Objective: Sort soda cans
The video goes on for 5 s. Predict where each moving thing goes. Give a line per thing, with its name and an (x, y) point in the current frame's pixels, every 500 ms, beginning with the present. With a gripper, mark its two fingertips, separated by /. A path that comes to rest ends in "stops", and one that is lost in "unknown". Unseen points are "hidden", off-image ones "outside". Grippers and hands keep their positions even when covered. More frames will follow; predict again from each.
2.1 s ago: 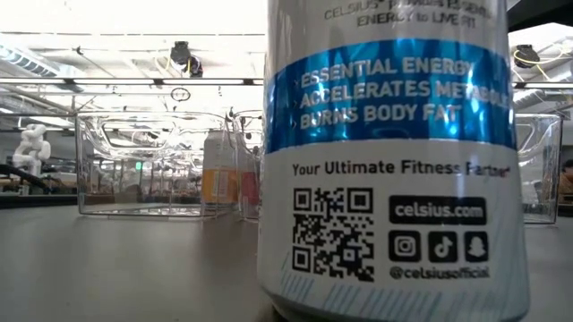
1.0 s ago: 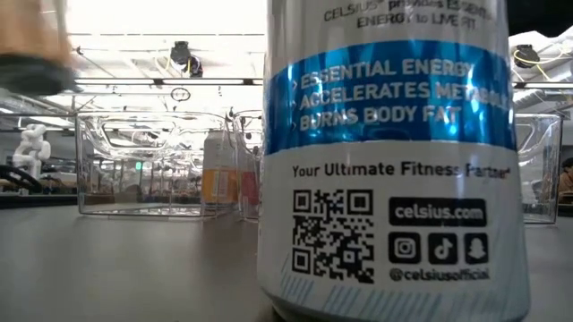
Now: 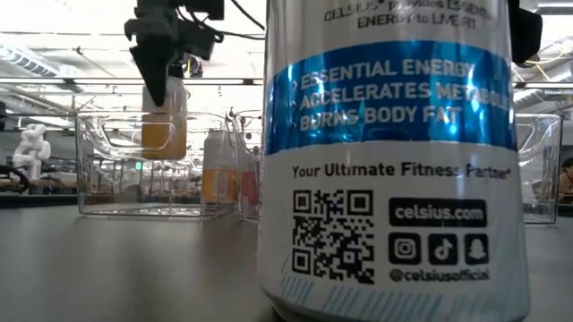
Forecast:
orange and white soda can: (165, 119) (172, 150) (178, 162) (181, 164) (183, 164) (183, 164) (183, 164) (180, 169) stops
left gripper: (159, 106)/(172, 107) (165, 138)/(177, 137) (173, 152)/(182, 150) (177, 153)/(186, 150) (180, 153)/(187, 150) (180, 153)/(188, 150) (181, 153)/(188, 150) (174, 160)/(184, 155) (183, 147)/(189, 146) (175, 111)/(181, 102) (167, 45)/(172, 7)

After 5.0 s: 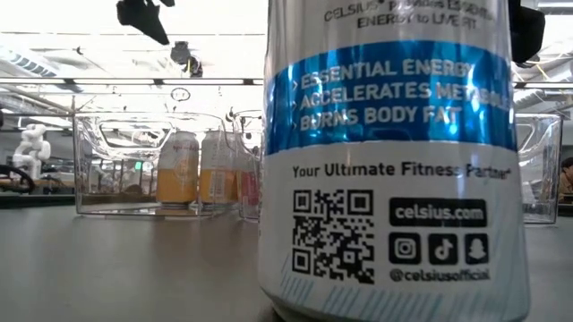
white and blue Celsius can: (392, 154) (392, 154) (392, 154) (392, 154) (392, 154) (392, 154) (392, 154) (392, 154) (392, 154) (390, 141) (386, 119)
left gripper: (167, 45)/(172, 7) (132, 35)/(116, 0) (86, 52)/(36, 0) (123, 45)/(78, 10) (157, 14)/(140, 0) (148, 17)/(138, 3) (109, 54)/(114, 9) (87, 77)/(104, 26) stops

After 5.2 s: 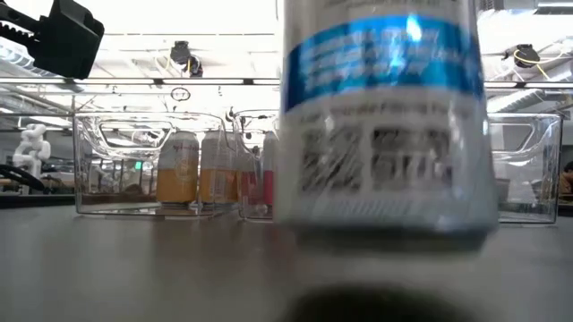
white and blue Celsius can: (384, 109) (365, 23) (344, 11) (385, 34) (431, 93) (438, 145) (436, 154) (438, 164) stops
left gripper: (87, 78)/(104, 28) (121, 59)/(124, 37) (150, 47)/(148, 39) (158, 44)/(157, 37) (161, 39)/(160, 32) (169, 42)/(168, 35) (181, 55)/(179, 48) (183, 56)/(181, 48) (182, 57)/(180, 50) stops
right gripper: outside outside outside outside (429, 86)/(428, 87) (434, 136)/(429, 133) (431, 144)/(427, 140) (433, 153)/(428, 149) (434, 140)/(429, 135) (447, 114)/(440, 103) (471, 74)/(463, 46)

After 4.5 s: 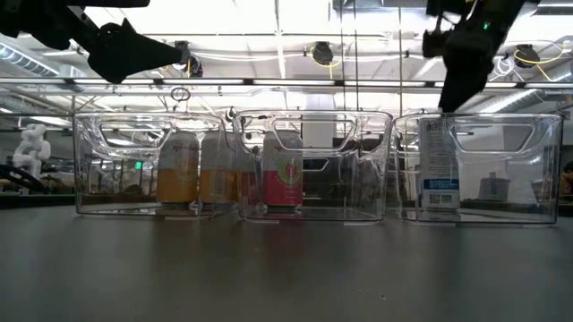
left gripper: (181, 58)/(179, 51) (180, 61)/(178, 54) (173, 57)/(172, 50) (165, 60)/(163, 53) (162, 66)/(161, 58) (166, 68)/(164, 61) stops
right gripper: (446, 116)/(439, 107) (469, 77)/(461, 50) (472, 42)/(471, 24) (469, 65)/(467, 48) (469, 90)/(463, 63) (462, 97)/(456, 64) (463, 94)/(456, 59) (505, 53)/(497, 28) outside outside outside

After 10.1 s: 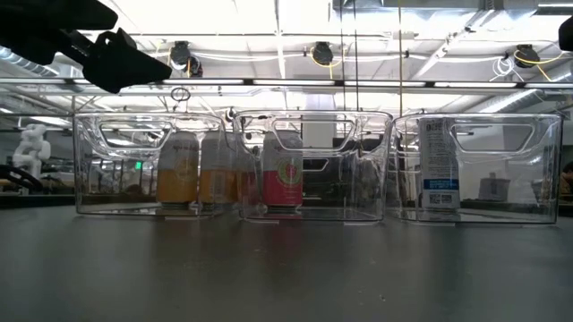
pink and white soda can: hidden hidden hidden hidden hidden hidden hidden (378, 30) (339, 94) (331, 155) (331, 167)
right gripper: outside outside outside outside outside outside outside outside (336, 80)/(344, 82) (328, 145)/(329, 141) (328, 158)/(329, 153)

